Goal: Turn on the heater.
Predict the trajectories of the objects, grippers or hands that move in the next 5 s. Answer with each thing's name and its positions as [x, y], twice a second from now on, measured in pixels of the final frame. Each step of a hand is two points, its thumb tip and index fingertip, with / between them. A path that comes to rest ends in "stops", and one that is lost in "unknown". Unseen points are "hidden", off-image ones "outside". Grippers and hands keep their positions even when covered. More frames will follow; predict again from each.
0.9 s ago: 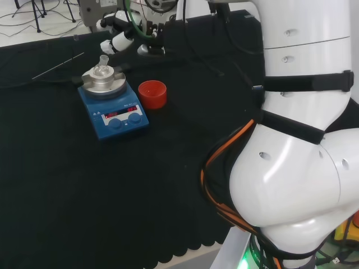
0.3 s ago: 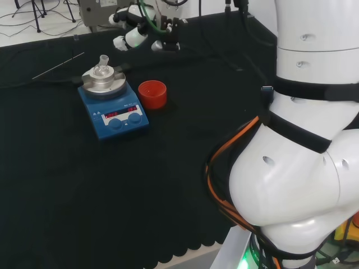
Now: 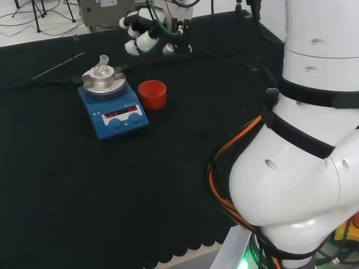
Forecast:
five-fingered robot hand: [131, 49]/[123, 24] [147, 72]/[136, 49] [154, 87]/[140, 69] [153, 97]/[135, 82] [149, 106]/[127, 91] [145, 116]/[119, 101] [141, 122]/[114, 109] [137, 126]/[111, 114] [136, 128]/[109, 117] stops

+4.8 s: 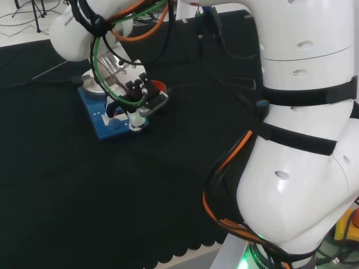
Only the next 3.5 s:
five-fingered robot hand: [136, 128]/[110, 117] [138, 127]/[113, 117] [139, 125]/[115, 117] [139, 127]/[115, 120] [139, 128]/[115, 121] [139, 128]/[115, 122] [139, 129]/[114, 121] [140, 118]/[114, 110]

